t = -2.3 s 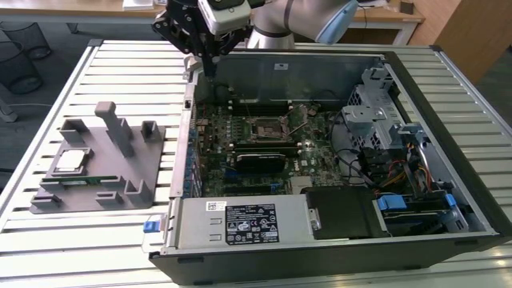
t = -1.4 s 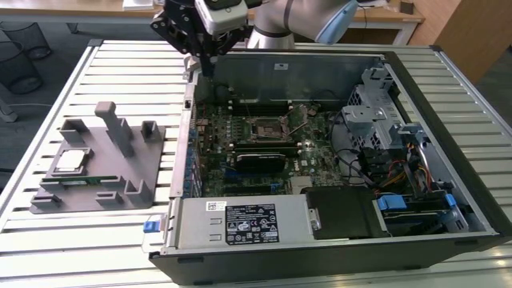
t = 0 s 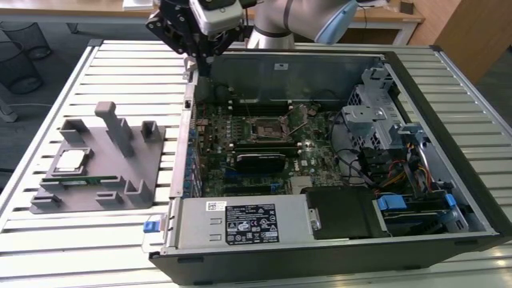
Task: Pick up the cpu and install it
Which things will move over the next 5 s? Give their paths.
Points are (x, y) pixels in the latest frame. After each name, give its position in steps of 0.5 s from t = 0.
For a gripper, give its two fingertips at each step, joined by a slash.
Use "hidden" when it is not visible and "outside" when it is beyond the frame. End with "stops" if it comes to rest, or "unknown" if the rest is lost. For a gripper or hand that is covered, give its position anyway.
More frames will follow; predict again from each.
gripper: (206, 88)/(206, 88) (205, 88)/(205, 88) (204, 88)/(204, 88) (203, 88)/(203, 88) (202, 88)/(202, 88) (201, 88)/(201, 88) (200, 88)/(200, 88) (199, 89)/(199, 89) (198, 89)/(197, 89) (195, 89)/(195, 89) (193, 89)/(192, 89)

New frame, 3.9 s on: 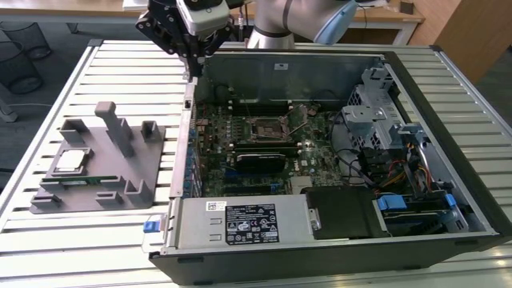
gripper: (198, 89)/(198, 89) (196, 89)/(196, 89) (193, 89)/(193, 89) (191, 89)/(191, 89) (189, 89)/(188, 89) (187, 89)/(186, 89) (184, 89)/(184, 89) (182, 89)/(182, 89) (180, 90)/(180, 90) stops

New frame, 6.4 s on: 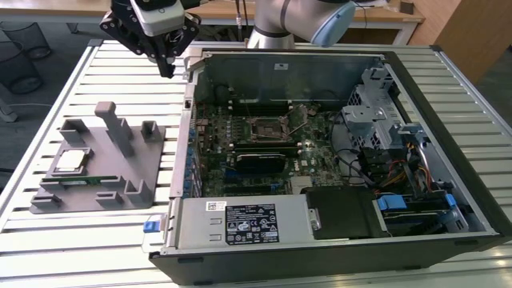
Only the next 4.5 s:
gripper: (171, 90)/(171, 90) (169, 90)/(169, 90) (168, 90)/(167, 90) (166, 90)/(165, 90) (164, 90)/(164, 90) (162, 91)/(162, 91) (160, 91)/(160, 91) (159, 91)/(158, 91) (157, 91)/(156, 91) (154, 91)/(154, 91)

